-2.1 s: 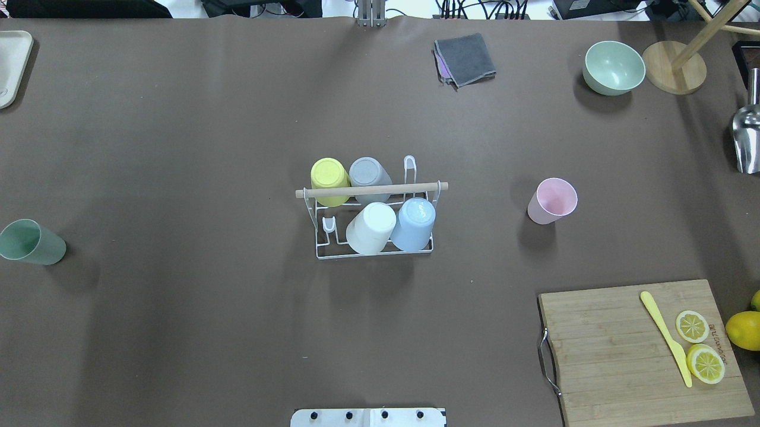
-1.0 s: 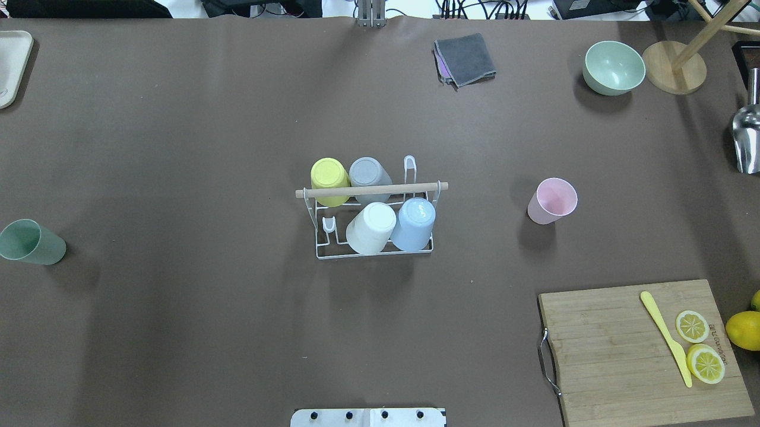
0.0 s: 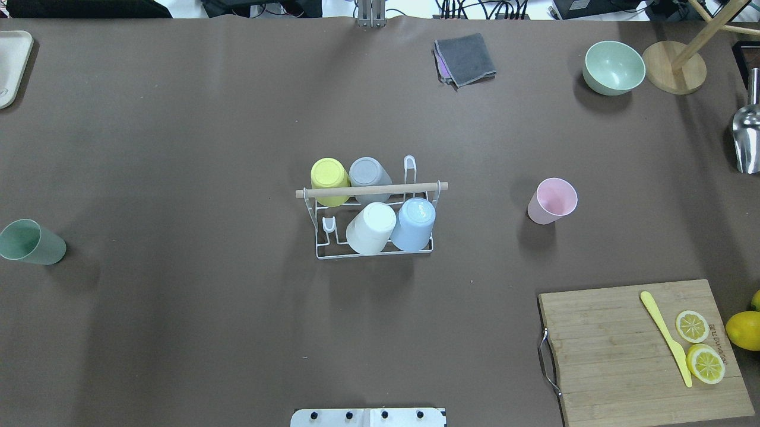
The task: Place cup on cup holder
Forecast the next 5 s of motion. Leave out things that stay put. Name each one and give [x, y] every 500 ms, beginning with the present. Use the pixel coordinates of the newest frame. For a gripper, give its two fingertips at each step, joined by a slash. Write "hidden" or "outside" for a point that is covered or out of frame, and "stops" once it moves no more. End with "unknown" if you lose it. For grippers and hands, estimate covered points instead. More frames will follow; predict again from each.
robot's left gripper: outside outside outside outside outside outside outside outside outside/[27, 101] [10, 131]/[60, 127] [13, 156]/[62, 154]
robot's right gripper: outside outside [729, 128]/outside [635, 100]/[683, 101] [572, 102]/[618, 101] [550, 121]/[592, 120] [535, 151]/[576, 150] [526, 175]/[567, 176] [525, 186]/[566, 188] [533, 193]/[573, 194] [532, 194]/[572, 195]

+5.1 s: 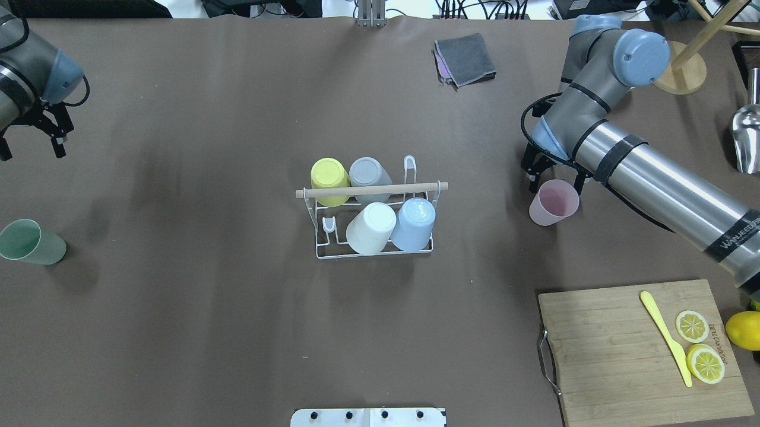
green cup: [32, 242] [32, 242] [32, 242] [32, 242] [32, 242] [32, 242] [32, 242] [32, 242] [32, 242] [32, 242] [26, 225]
pink cup: [555, 202] [555, 202] [555, 202] [555, 203] [555, 204] [556, 207] [556, 210] [556, 201] [556, 181] [555, 162] [559, 142]
robot's left gripper: [12, 160]/[62, 158] [18, 186]/[66, 183] [11, 201]/[59, 196] [16, 212]/[63, 208] [15, 221]/[61, 217] [14, 228]/[60, 224] [16, 235]/[62, 232] [15, 246]/[59, 243] [19, 255]/[55, 253] [25, 254]/[58, 252] [24, 240]/[57, 238]
robot's right gripper: [531, 194]/[571, 195] [526, 199]/[566, 201] [522, 207]/[563, 210] [520, 215]/[562, 217] [523, 218]/[564, 220] [525, 221]/[566, 224] [525, 224]/[566, 227] [526, 226]/[557, 230] [524, 212]/[555, 217] [524, 178]/[557, 185] [531, 155]/[563, 162]

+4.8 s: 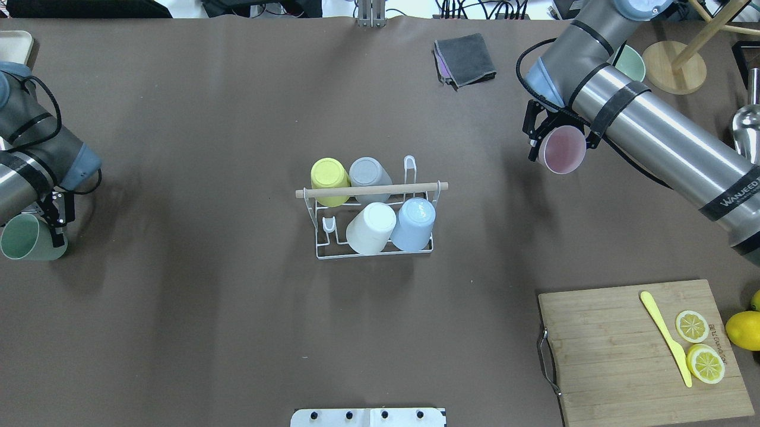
green cup: [32, 237] [18, 207] [15, 170] [36, 126] [58, 82] [77, 54] [119, 57] [156, 56] [190, 53] [224, 51] [252, 70]
pink cup: [560, 148] [555, 134] [540, 125] [539, 122] [538, 120] [541, 123] [549, 133] [553, 124] [555, 110] [557, 97] [558, 71]
robot's left gripper: [27, 248]/[60, 246] [15, 218]/[47, 216] [12, 179]/[42, 176] [45, 126]/[74, 123] [62, 84]/[89, 79] [78, 55]/[104, 49] [122, 62]/[147, 58] [147, 29]/[169, 20] [187, 31]/[204, 22] [223, 43]/[240, 37] [253, 68]/[271, 70]
robot's right gripper: [530, 163]/[562, 170] [522, 147]/[553, 152] [508, 134]/[535, 138] [501, 127]/[527, 130] [504, 129]/[530, 132] [509, 133]/[535, 137] [519, 143]/[545, 146] [517, 149]/[545, 150] [515, 142]/[542, 142] [523, 115]/[548, 111] [529, 83]/[551, 73]

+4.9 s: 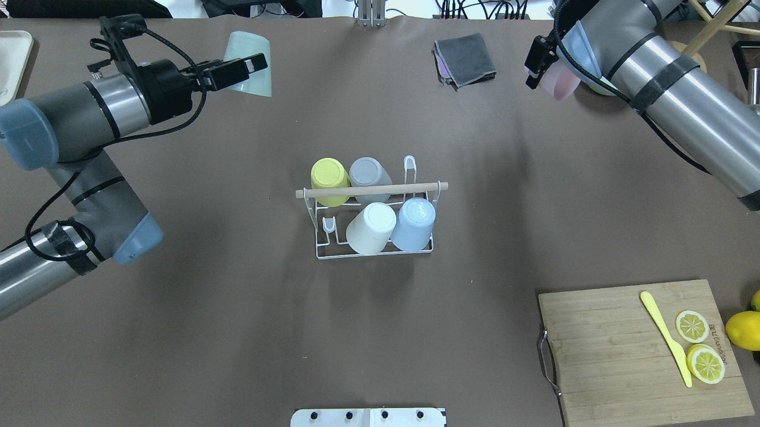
green cup: [248, 64] [272, 110] [287, 152] [296, 173] [302, 190] [310, 200] [315, 201] [319, 197] [322, 197] [321, 196] [319, 202]
pink cup: [560, 74] [546, 58] [524, 54] [506, 61] [477, 65] [447, 81] [421, 114] [423, 127] [415, 130] [409, 135] [407, 142]
robot's left gripper: [248, 63]/[267, 64] [274, 103]/[292, 112] [289, 147]/[306, 159] [293, 159]/[315, 172] [297, 176]/[321, 188] [306, 187]/[331, 198] [308, 187]/[334, 197] [311, 182]/[338, 191] [317, 183]/[344, 192] [312, 180]/[340, 188] [305, 180]/[340, 191]
robot's right gripper: [528, 87]/[551, 78] [521, 72]/[542, 58] [494, 68]/[515, 53] [479, 72]/[499, 53] [448, 74]/[469, 53] [417, 85]/[438, 67] [392, 120]/[411, 102] [395, 133]/[412, 114] [385, 129]/[403, 112] [381, 137]/[399, 119] [379, 148]/[395, 130]

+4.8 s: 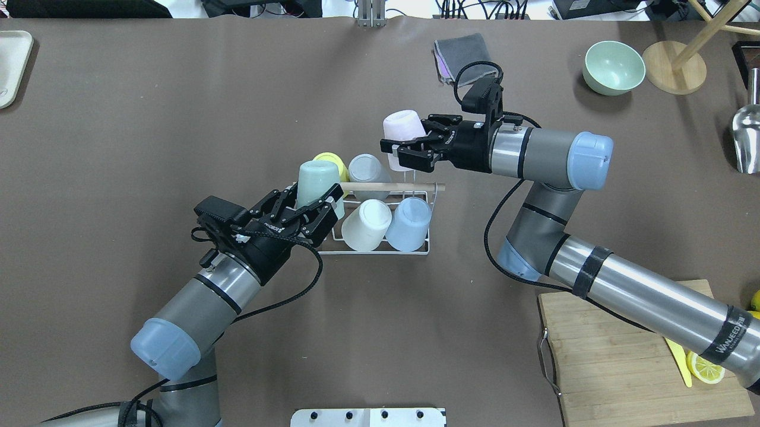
green cup: [319, 195] [318, 212] [317, 225] stops
pink cup: [406, 140] [408, 145] [409, 158] [406, 182] stops
robot's left gripper: [310, 179]/[338, 188] [299, 179]/[337, 190] [296, 174]/[335, 184] [294, 168]/[333, 178] [275, 138]/[314, 145] [234, 112]/[274, 120] [162, 87]/[201, 94] [97, 64]/[138, 68] [45, 69]/[90, 71] outside/[41, 95] outside
robot's right gripper: [379, 144]/[396, 126] [382, 150]/[399, 132] [383, 154]/[404, 133] [385, 148]/[408, 125] [400, 100]/[424, 79] [450, 35]/[478, 22] [499, 15]/[535, 10] [555, 37]/[602, 23] [662, 93]/[710, 68] outside outside

